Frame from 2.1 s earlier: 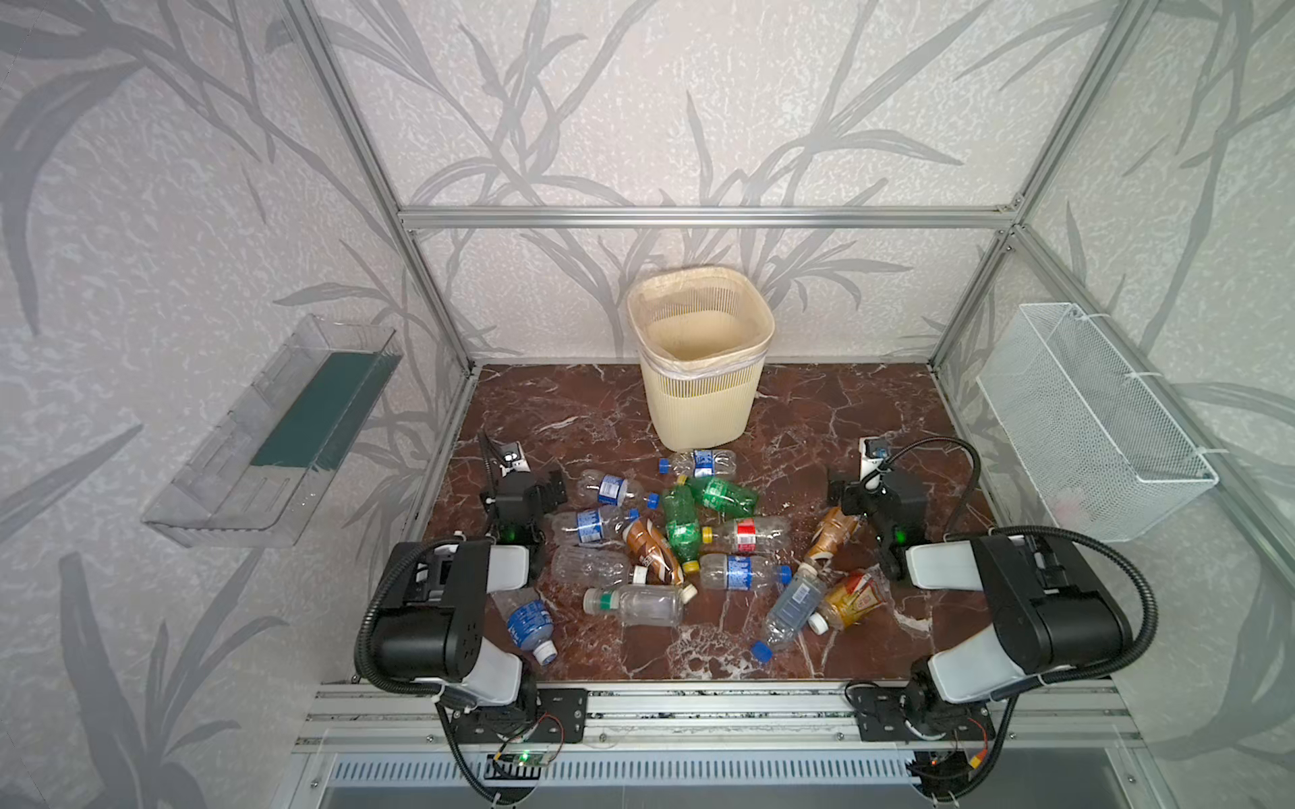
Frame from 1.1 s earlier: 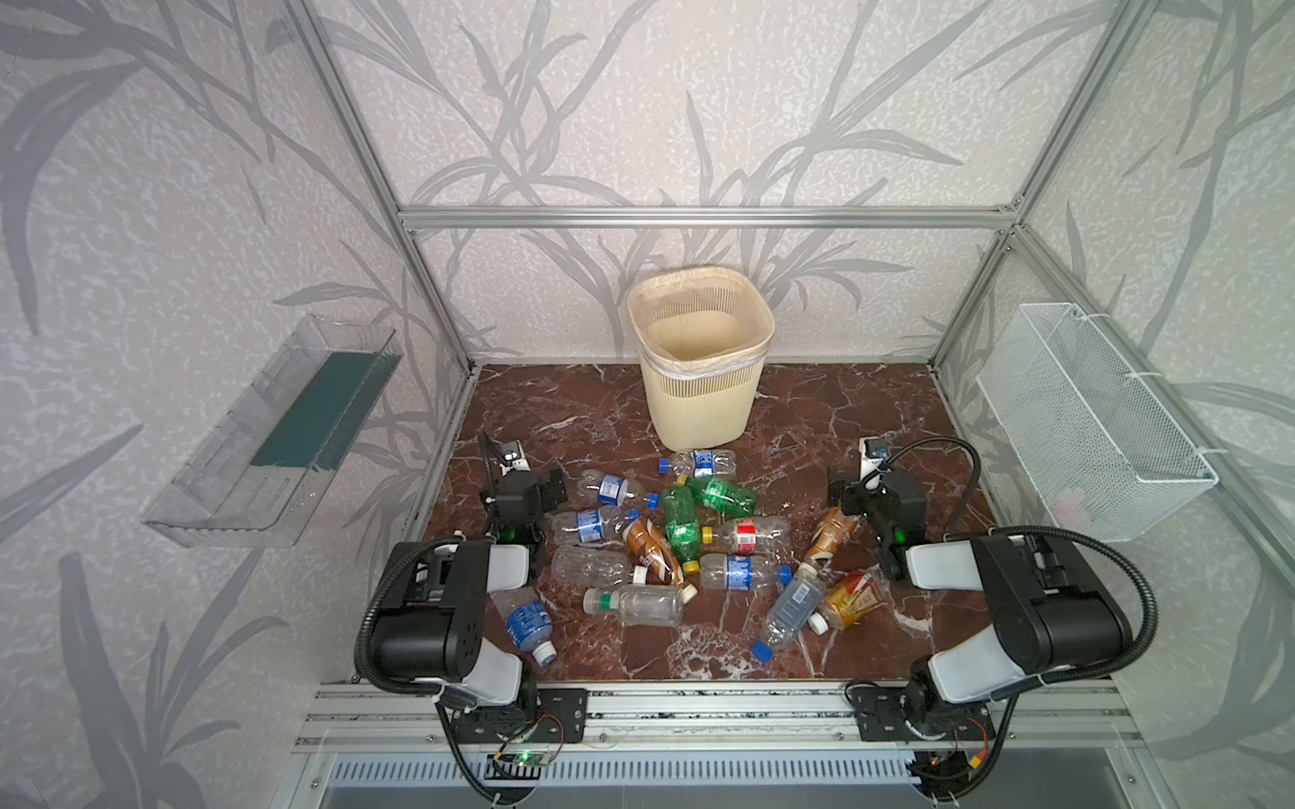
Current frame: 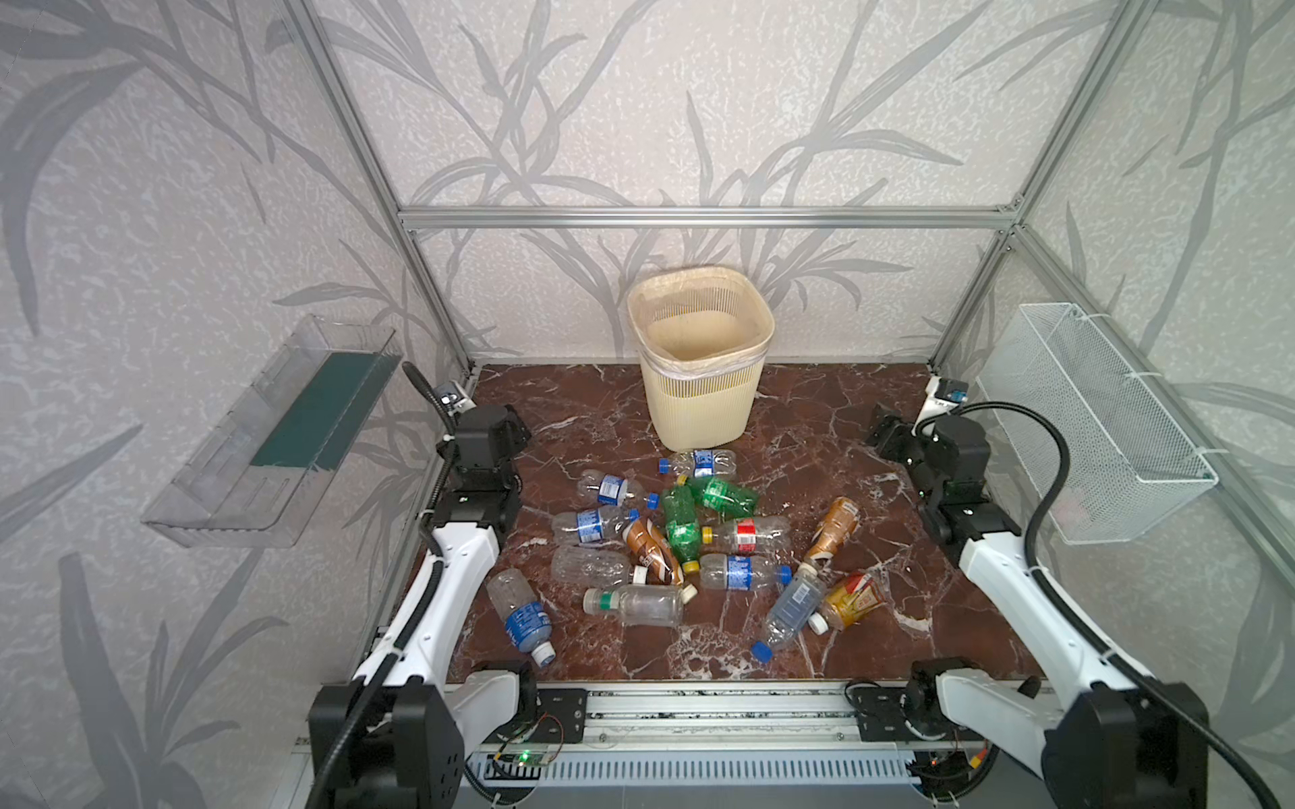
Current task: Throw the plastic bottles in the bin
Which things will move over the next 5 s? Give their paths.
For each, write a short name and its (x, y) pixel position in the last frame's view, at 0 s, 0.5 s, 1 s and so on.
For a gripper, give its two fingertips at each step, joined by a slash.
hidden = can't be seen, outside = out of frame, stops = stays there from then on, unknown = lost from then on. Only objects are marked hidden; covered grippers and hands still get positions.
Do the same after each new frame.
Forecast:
blue-label bottle with white cap: (522, 615) (522, 615) (522, 615) (525, 614) (533, 611) (543, 597) (577, 483) (629, 316) hidden hidden hidden
robot's left gripper: (459, 431)/(501, 407) (490, 511)/(527, 482) (488, 597)/(527, 552) (496, 631)/(530, 586) (507, 615)/(529, 587) (524, 600)/(545, 574) (545, 537)/(565, 515) (621, 235)/(656, 196) (536, 400)/(580, 370) (547, 485)/(590, 457) (550, 490)/(591, 462)
robot's right gripper: (873, 407)/(916, 418) (853, 474)/(884, 491) (834, 509)/(866, 525) (834, 508)/(866, 524) (835, 509)/(867, 525) (834, 510)/(867, 526) (835, 510)/(867, 526) (848, 497)/(882, 514) (845, 512)/(880, 529) (851, 538)/(887, 562) (855, 563)/(887, 593)

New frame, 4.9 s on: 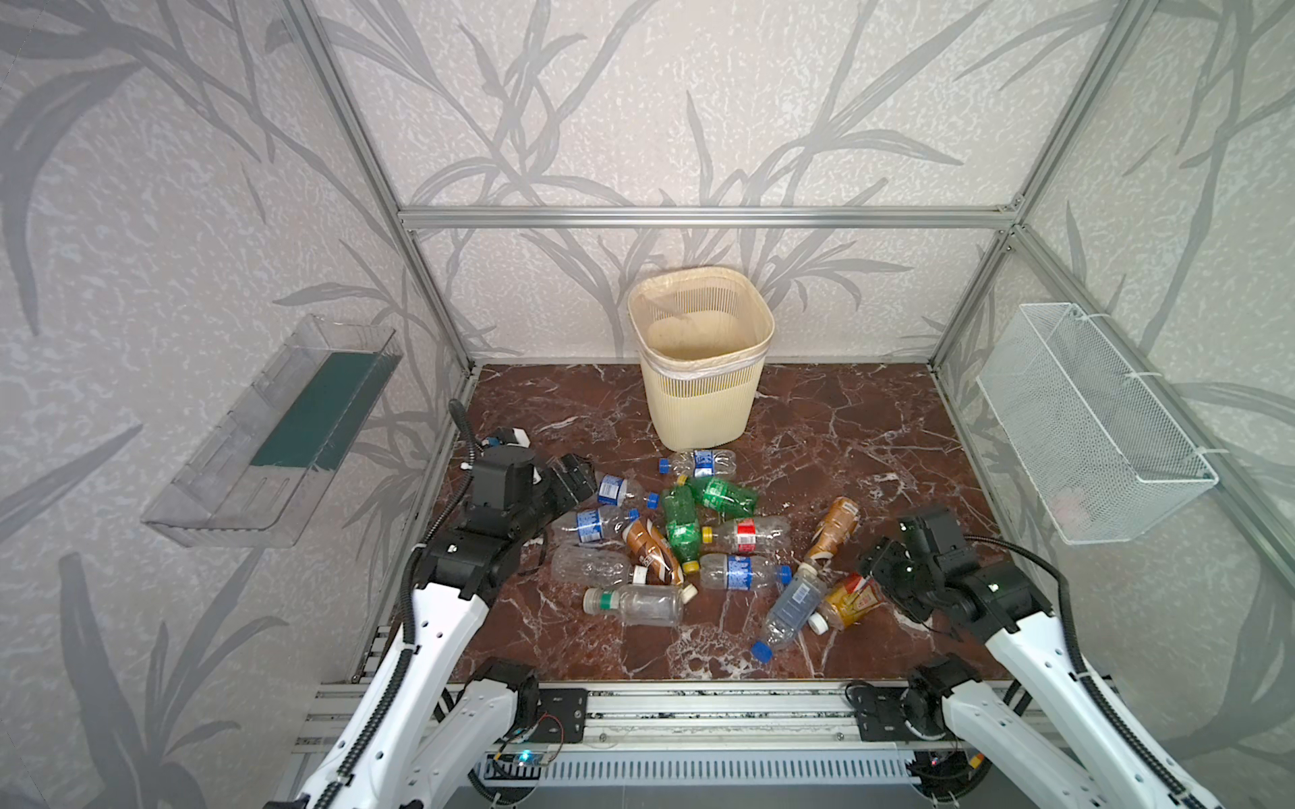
yellow and red label bottle: (852, 599) (852, 599) (852, 599) (852, 599) (852, 590) (843, 526) (781, 241) hidden hidden hidden hidden
robot's left gripper: (549, 490)/(591, 462) (552, 492)/(593, 464) (552, 492)/(593, 464) (553, 495)/(593, 467) (552, 497)/(593, 469) (551, 500)/(592, 472) (536, 477)/(577, 447) (534, 503)/(576, 474) (539, 511)/(581, 483) (543, 517)/(584, 488) (548, 517)/(588, 488)
robot's right gripper: (857, 559)/(890, 589) (847, 569)/(877, 602) (843, 580)/(874, 616) (843, 584)/(868, 613) (847, 584)/(871, 610) (841, 529)/(866, 546) (774, 229)/(805, 259) (807, 401)/(845, 421) (812, 501)/(854, 524) (817, 532)/(859, 557) (825, 533)/(869, 559)

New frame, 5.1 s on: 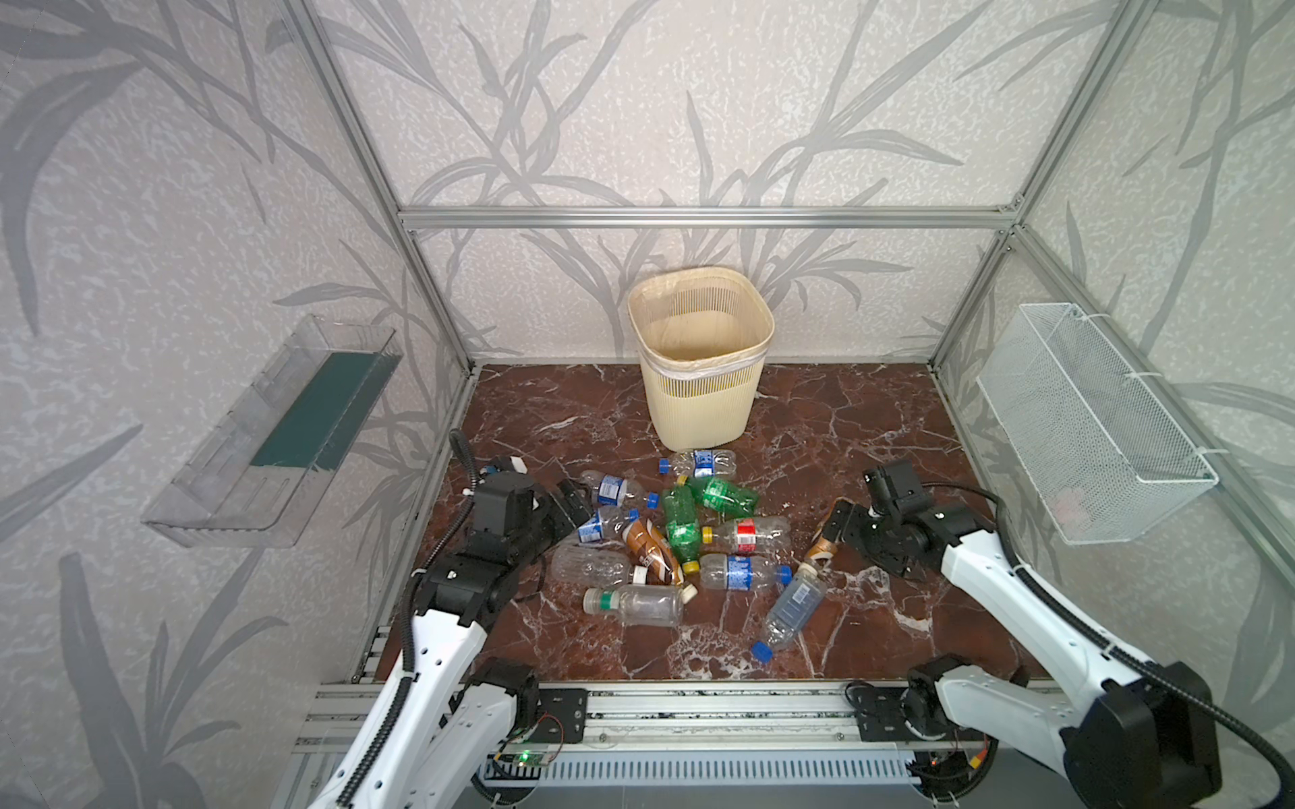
brown coffee bottle: (830, 536) (830, 536) (835, 537) (842, 538) (865, 545) (821, 417) (781, 307) hidden hidden (662, 350) (662, 350)
robot's left gripper: (548, 517)/(588, 488) (548, 517)/(588, 487) (548, 517)/(588, 487) (547, 516)/(586, 486) (547, 516)/(587, 487) (548, 517)/(588, 488) (544, 472)/(584, 442) (539, 501)/(580, 471) (545, 522)/(585, 492) (546, 530)/(586, 499) (553, 551)/(589, 516)
robot's right gripper: (825, 528)/(870, 554) (825, 512)/(866, 538) (817, 513)/(852, 537) (834, 513)/(858, 533) (869, 514)/(890, 537) (856, 505)/(871, 528) (779, 229)/(796, 267) (830, 363)/(859, 396) (825, 489)/(858, 518) (811, 516)/(845, 543) (802, 548)/(839, 577)

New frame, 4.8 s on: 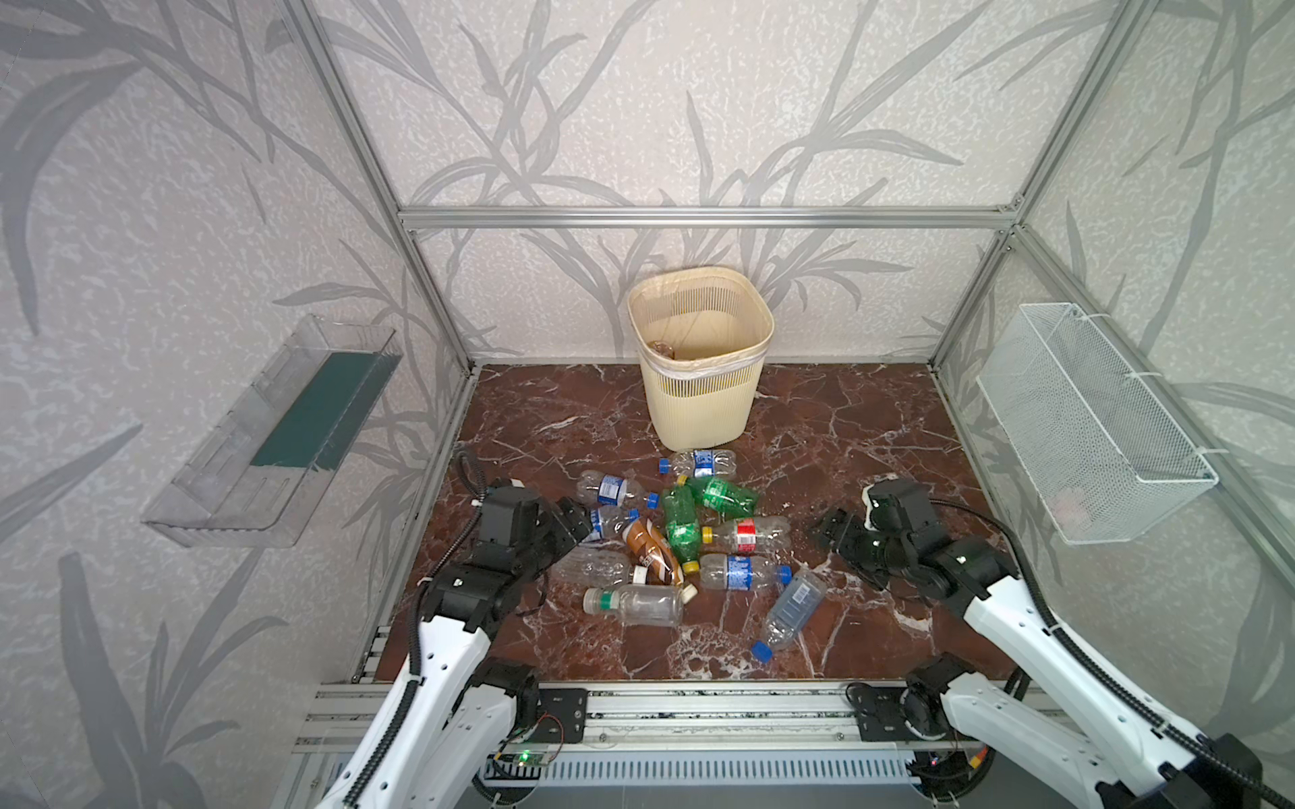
pale blue bottle with blue cap: (789, 613) (789, 613) (789, 613) (790, 614) (791, 615) (807, 620) (813, 621) (815, 620) (815, 614) (815, 609) (789, 447)
robot's right gripper: (805, 531)/(841, 558) (796, 569)/(836, 598) (785, 592)/(828, 620) (778, 590)/(817, 615) (780, 593)/(814, 614) (798, 596)/(828, 615) (807, 597)/(841, 619) (808, 598)/(840, 618) (806, 597)/(836, 615) (806, 581)/(831, 600) (803, 481)/(820, 502)

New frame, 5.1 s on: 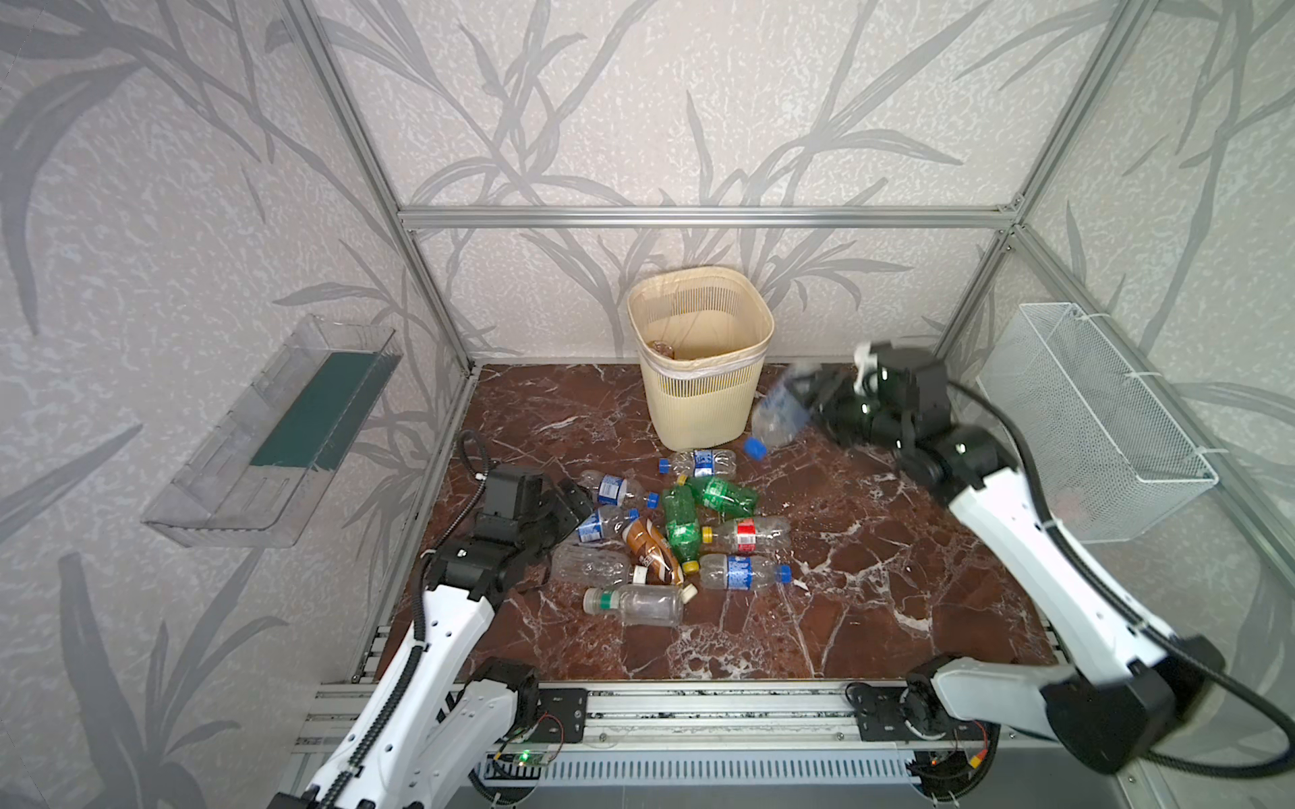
pale blue bottle with blue cap: (783, 411) (696, 346) stops
clear bottle with green neck band: (635, 605) (635, 605) (635, 605) (635, 605) (635, 605) (635, 605) (637, 603) (641, 609) (633, 615) (604, 634) (599, 641)
robot's left gripper: (552, 528)/(588, 493) (546, 507)/(582, 471) (548, 540)/(581, 504) (562, 582)/(583, 541) (585, 628)/(599, 580) (613, 623)/(625, 574) (630, 624)/(643, 575) (638, 629)/(651, 588) (632, 633)/(643, 600) (600, 654)/(612, 615) (593, 660)/(610, 622)
robot's right gripper: (785, 386)/(802, 410) (816, 347)/(845, 380) (809, 499)/(843, 525) (800, 518)/(832, 544) (803, 518)/(833, 544) (807, 521)/(837, 549) (809, 524)/(839, 551) stops

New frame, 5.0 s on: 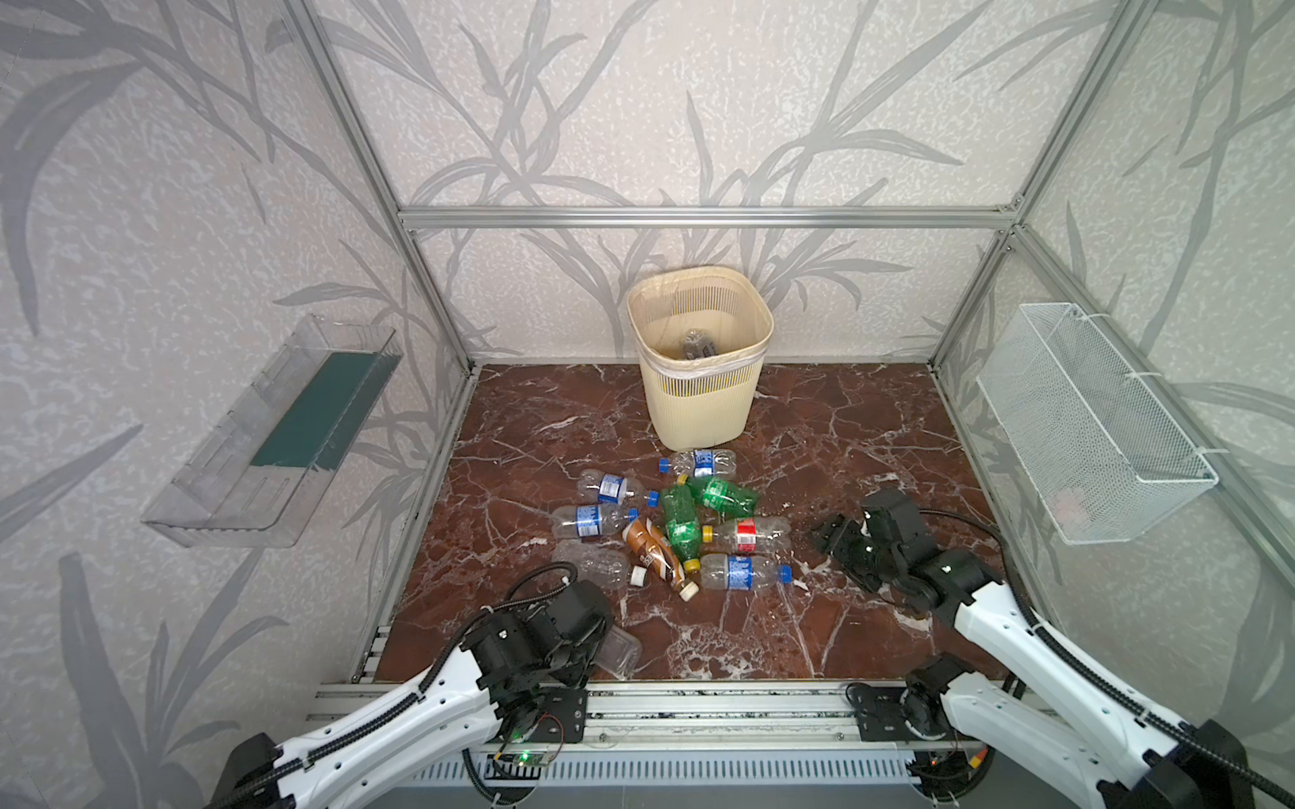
clear bottle with green neck band: (599, 641) (600, 622) (611, 552) (674, 342) (686, 338) stops
blue-label bottle with blue cap: (745, 572) (745, 572) (745, 572) (745, 572) (745, 572) (745, 572) (745, 572) (745, 572) (745, 572) (752, 575) (791, 599)
robot's left gripper: (593, 660)/(610, 622) (591, 641)/(610, 606) (592, 583)/(609, 550) (646, 278)/(672, 228) (569, 421)/(605, 378) (574, 503)/(608, 463) (571, 522)/(604, 480) (566, 530)/(597, 487) (562, 533)/(592, 489) stops
robot's right gripper: (807, 533)/(837, 559) (807, 533)/(837, 559) (810, 533)/(840, 559) (820, 507)/(851, 535) (821, 520)/(851, 547) (808, 535)/(838, 565) (768, 551)/(796, 581) (746, 559)/(774, 596) (732, 546)/(760, 585) (730, 555)/(757, 589) (771, 585)/(800, 609)

